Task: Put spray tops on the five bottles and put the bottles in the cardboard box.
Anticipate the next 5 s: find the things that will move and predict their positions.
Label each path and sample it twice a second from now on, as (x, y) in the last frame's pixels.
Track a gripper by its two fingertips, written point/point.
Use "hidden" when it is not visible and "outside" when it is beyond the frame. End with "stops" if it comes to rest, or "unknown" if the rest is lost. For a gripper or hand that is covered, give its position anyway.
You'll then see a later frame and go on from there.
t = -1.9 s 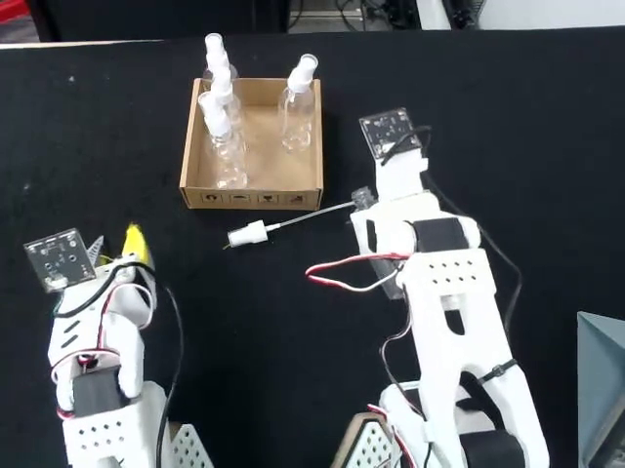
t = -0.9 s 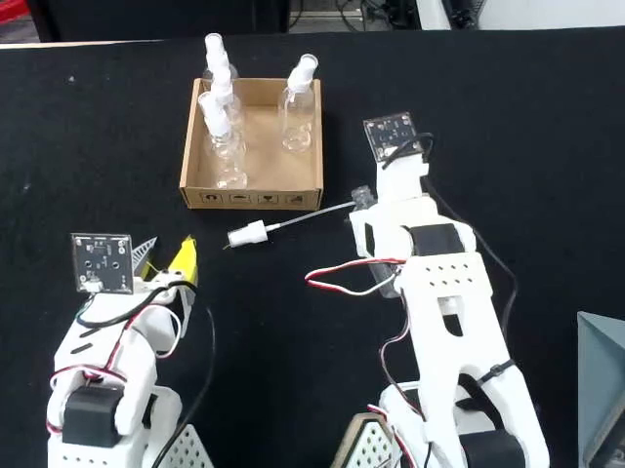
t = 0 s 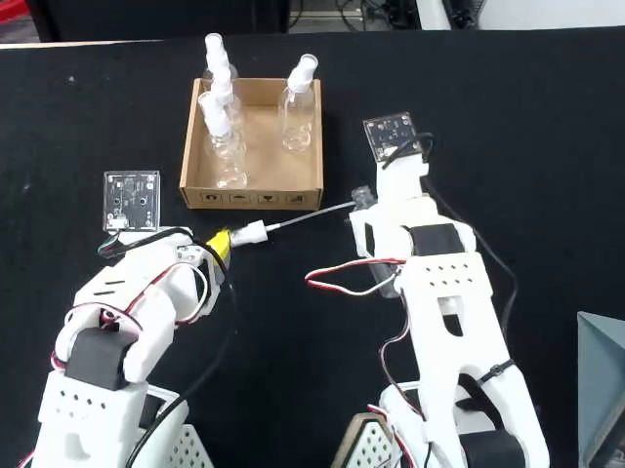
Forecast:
left gripper: (193, 232)/(228, 230) (199, 228)/(233, 223) (203, 232)/(233, 220) (206, 236)/(233, 217) (210, 240)/(232, 214) (212, 242)/(234, 214) (219, 247)/(238, 215) (224, 250)/(242, 216) (228, 252)/(245, 215) (228, 256)/(246, 212) (228, 259)/(247, 210)

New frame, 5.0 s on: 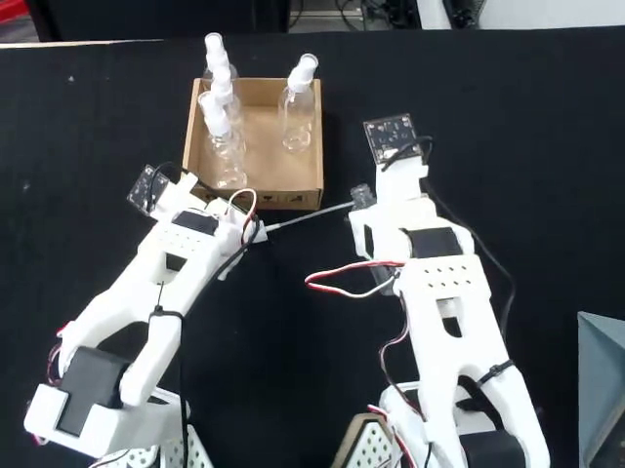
white spray top with tube: (271, 227) (271, 229) (271, 234) (267, 252) (261, 266) (252, 274) (243, 269) (235, 261) (224, 254) (219, 246) (208, 239)
left gripper: (228, 259)/(247, 210) (230, 260)/(248, 206) (231, 259)/(249, 211) (234, 256)/(246, 233) (233, 259)/(243, 242) (224, 266)/(234, 251) (214, 262)/(224, 246) (205, 254)/(215, 238) (193, 245)/(203, 228) (182, 229)/(192, 212) (166, 216)/(175, 200)

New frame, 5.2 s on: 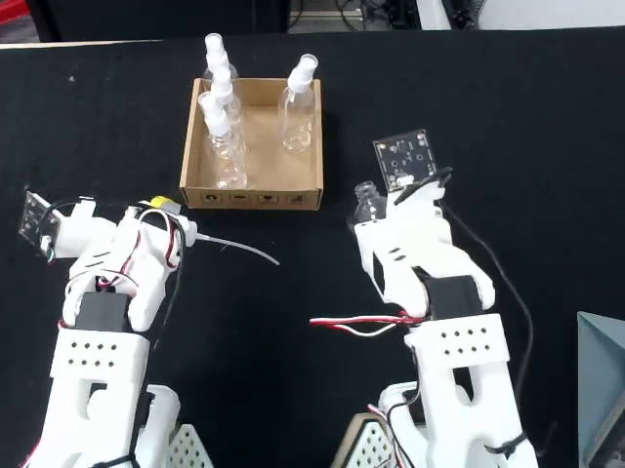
white spray top with tube: (202, 237) (202, 237) (202, 237) (187, 223) (177, 208) (175, 202) (174, 199) (174, 199) (176, 201) (177, 203) (181, 207)
clear plastic bottle: (380, 235) (376, 239) (372, 242) (366, 245) (357, 250) (351, 252) (345, 254) (338, 259) (332, 262) (326, 266) (325, 266)
left gripper: (159, 214)/(167, 199) (159, 214)/(167, 199) (159, 214)/(167, 199) (142, 200)/(148, 187) (127, 183)/(131, 172) (124, 176)/(127, 165) (122, 173)/(126, 162) (122, 173)/(126, 162) (124, 175)/(128, 164) (126, 177)/(130, 166) (130, 180)/(135, 169)
right gripper: (351, 219)/(395, 209) (346, 224)/(391, 212) (342, 229)/(387, 216) (335, 233)/(379, 218) (327, 241)/(370, 222) (322, 246)/(364, 224) (317, 250)/(359, 226) (311, 256)/(351, 229) (305, 259)/(344, 231) (299, 262)/(337, 233) (298, 262)/(336, 233)

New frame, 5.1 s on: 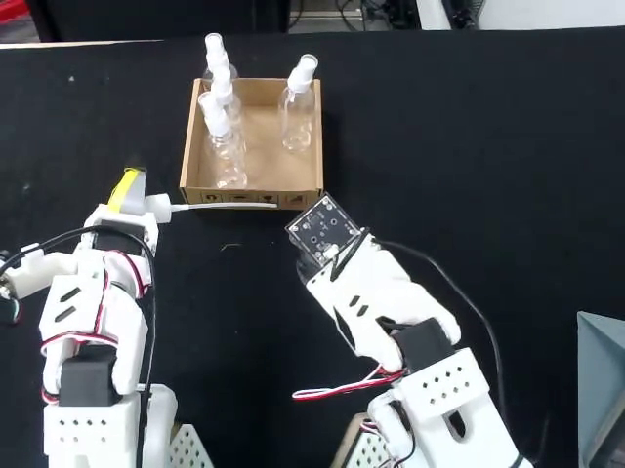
white spray top with tube: (182, 208) (182, 208) (196, 213) (202, 218) (202, 216) (200, 215) (193, 220) (188, 223) (185, 222) stops
clear plastic bottle: (325, 266) (324, 265) (323, 263) (323, 262) (323, 262) (323, 260) (323, 256) (322, 251) (321, 246) (312, 248) (312, 248)
left gripper: (131, 180)/(136, 170) (131, 180)/(136, 170) (147, 183)/(153, 172) (155, 186)/(161, 176) (155, 184)/(161, 175) (152, 183)/(157, 173) (144, 186)/(149, 176) (138, 188)/(142, 178) (135, 190)/(140, 180) (136, 191)/(141, 181) (130, 190)/(135, 180)
right gripper: (298, 262)/(336, 233) (296, 259)/(335, 231) (294, 258)/(333, 228) (294, 257)/(333, 227) (293, 257)/(332, 227) (293, 256)/(331, 225) (291, 254)/(329, 219) (289, 251)/(325, 213) (287, 248)/(321, 208) (279, 252)/(312, 211) (279, 252)/(312, 211)

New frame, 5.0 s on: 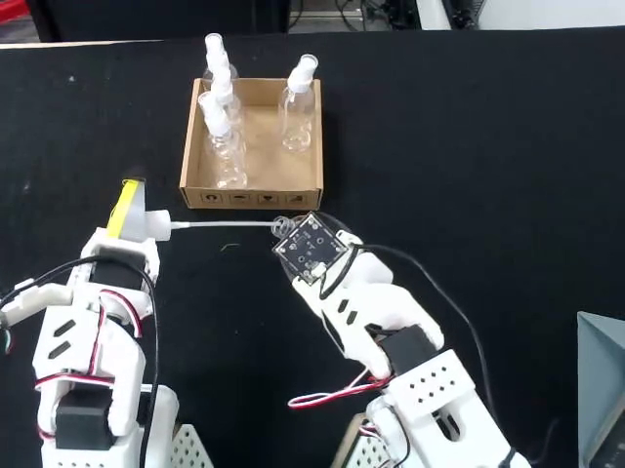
white spray top with tube: (181, 225) (181, 225) (183, 228) (187, 230) (189, 232) (193, 235) (193, 236) (191, 236) (177, 230) (158, 226) (160, 228)
left gripper: (130, 190)/(135, 180) (130, 190)/(135, 180) (132, 192)/(137, 183) (138, 194)/(142, 184) (141, 196)/(146, 186) (146, 197)/(151, 187) (146, 195)/(152, 185) (144, 194)/(149, 184) (126, 190)/(131, 180) (103, 191)/(107, 181) (106, 194)/(109, 184)
right gripper: (279, 252)/(312, 211) (280, 251)/(312, 210) (280, 251)/(311, 210) (280, 251)/(311, 210) (280, 251)/(311, 210) (280, 251)/(311, 210) (271, 256)/(302, 214) (271, 256)/(302, 214) (271, 259)/(302, 217) (271, 259)/(302, 217) (270, 255)/(299, 213)

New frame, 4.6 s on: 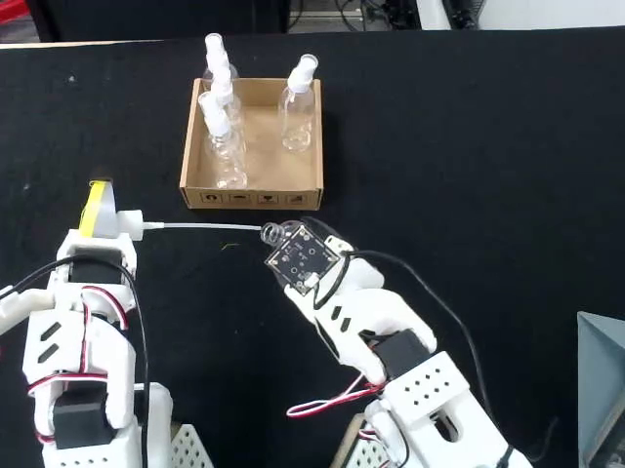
white spray top with tube: (154, 225) (161, 229) (169, 231) (186, 233) (196, 235) (211, 239) (224, 243) (232, 246) (239, 250) (240, 254) (243, 258)
clear plastic bottle: (306, 251) (304, 245) (304, 248) (304, 248) (297, 251) (293, 253) (291, 254) (287, 258) (282, 262) stops
left gripper: (99, 191)/(102, 181) (107, 195)/(111, 185) (118, 198)/(123, 188) (138, 200)/(143, 190) (150, 201)/(155, 191) (168, 204)/(174, 195) (184, 208)/(190, 200) (192, 210)/(200, 202) (200, 212)/(209, 204) (199, 213)/(212, 204) (203, 214)/(218, 208)
right gripper: (271, 259)/(302, 217) (270, 254)/(298, 212) (270, 256)/(299, 214) (270, 256)/(299, 214) (261, 261)/(292, 218) (257, 262)/(287, 220) (256, 264)/(285, 222) (253, 269)/(281, 227) (250, 274)/(276, 231) stops

